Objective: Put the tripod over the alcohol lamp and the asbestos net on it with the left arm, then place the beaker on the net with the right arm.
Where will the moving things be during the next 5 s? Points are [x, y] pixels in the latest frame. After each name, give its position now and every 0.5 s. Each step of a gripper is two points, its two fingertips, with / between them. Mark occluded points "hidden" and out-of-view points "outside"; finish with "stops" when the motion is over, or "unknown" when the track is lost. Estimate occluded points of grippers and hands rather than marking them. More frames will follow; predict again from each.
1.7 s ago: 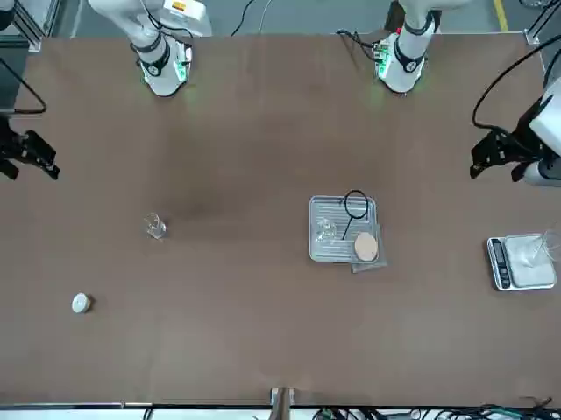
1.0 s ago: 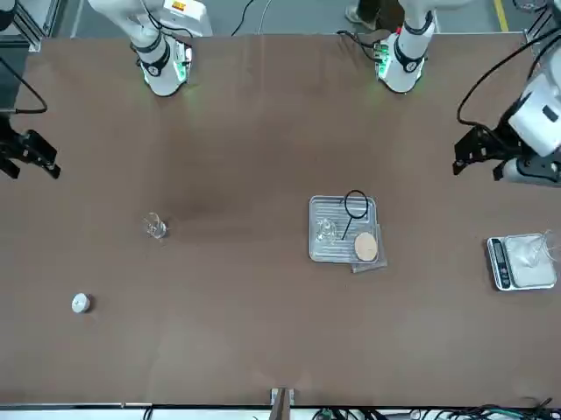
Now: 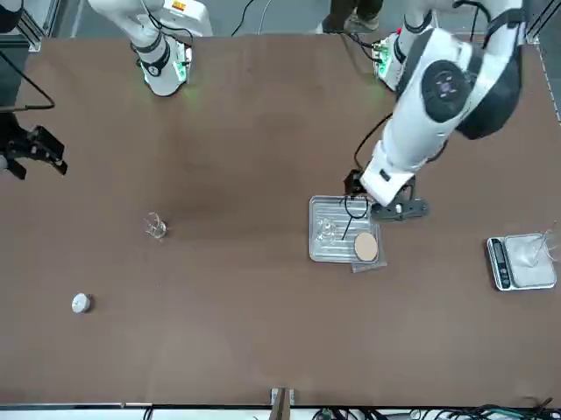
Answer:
glass alcohol lamp: [325, 231] [325, 231] [325, 231] [325, 231] [325, 231] [325, 231] [325, 231] [325, 231] [325, 231] [321, 231] [301, 220]
left gripper: [66, 173]/[24, 178] [71, 172]/[34, 192] [74, 172]/[45, 206] [80, 182]/[66, 221] [91, 197]/[83, 235] [110, 202]/[101, 237] [130, 206]/[119, 237] [136, 206]/[126, 237] [141, 207]/[131, 238] [144, 209]/[135, 240] [146, 211]/[137, 242]
right gripper: [347, 196]/[381, 201] [328, 208]/[357, 212] [313, 218]/[338, 221] [314, 225]/[337, 229] [315, 228]/[335, 232] [317, 229]/[334, 232] [319, 229]/[332, 232] [319, 229]/[332, 232] [320, 229]/[332, 232] [315, 229]/[327, 232] [294, 217]/[306, 219]

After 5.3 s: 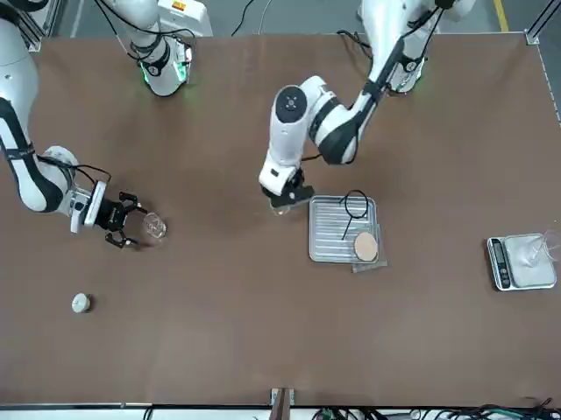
glass alcohol lamp: [280, 204] [262, 194] [259, 197] stops
right gripper: [273, 200]/[285, 202] [255, 190]/[267, 192] [252, 193]/[264, 194] [249, 195]/[263, 195] [245, 195]/[264, 195] [251, 199]/[271, 197] [288, 203]/[303, 201] [339, 200]/[352, 198] [354, 201]/[364, 196] stops

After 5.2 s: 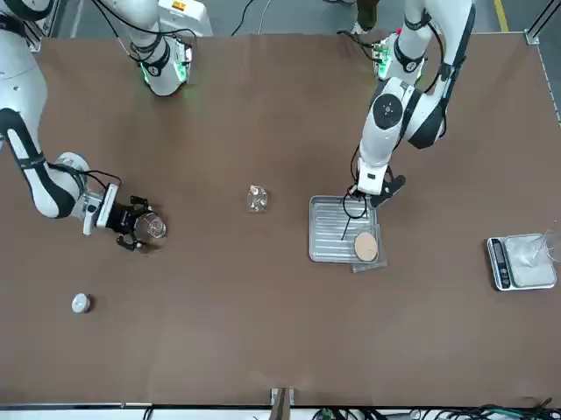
black wire tripod: [355, 213] [354, 212] [354, 209] [349, 203] [309, 199] [274, 189] [260, 188] [256, 190] [255, 193] stops
right gripper: [359, 199]/[364, 197] [359, 199]/[363, 197] [359, 197]/[364, 195] [355, 192]/[360, 190] [315, 188]/[320, 187] [278, 178]/[282, 177] [263, 177]/[267, 175] [258, 180]/[263, 178] [258, 183]/[262, 181] stops

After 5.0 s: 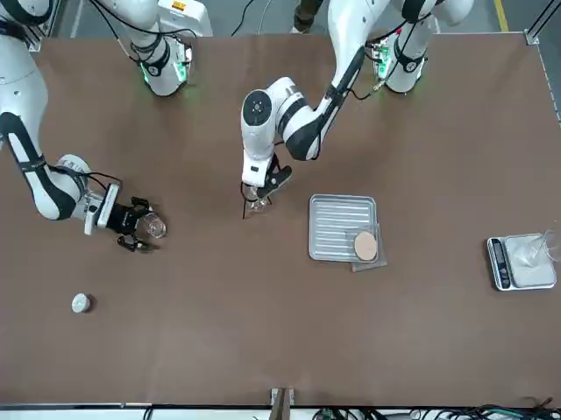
right gripper: [258, 186]/[262, 184] [258, 186]/[262, 185] [255, 187]/[265, 184] [252, 188]/[267, 184] [272, 199]/[290, 197] [327, 222]/[343, 225] [365, 232]/[375, 241] [381, 239]/[392, 249] [394, 245]/[404, 255] [390, 245]/[397, 257] [385, 250]/[391, 260]

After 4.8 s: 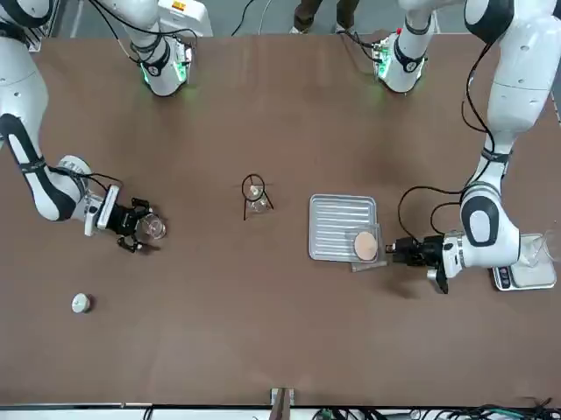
asbestos net with beige disc: [366, 247] [366, 247] [366, 246] [365, 246] [365, 246] [364, 248] [349, 243] [313, 226] [268, 206] [252, 190] [252, 179]
right gripper: [386, 249]/[393, 259] [384, 253]/[388, 262] [383, 255]/[386, 262] [381, 257]/[383, 262] [381, 258]/[382, 262] [381, 258]/[382, 261] [368, 253]/[368, 256] [330, 236]/[331, 240] [284, 215]/[285, 218] [266, 196]/[267, 200] [264, 187]/[265, 190]

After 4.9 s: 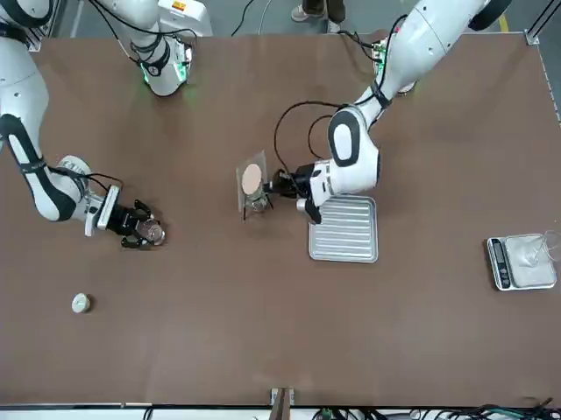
right gripper: [264, 186]/[265, 190] [265, 187]/[265, 191] [266, 188]/[267, 192] [268, 190]/[269, 194] [268, 191]/[269, 194] [268, 192]/[269, 196] [267, 193]/[268, 197] [266, 193]/[269, 202] [275, 202]/[286, 214] [296, 217]/[310, 231] [344, 218]/[359, 234]

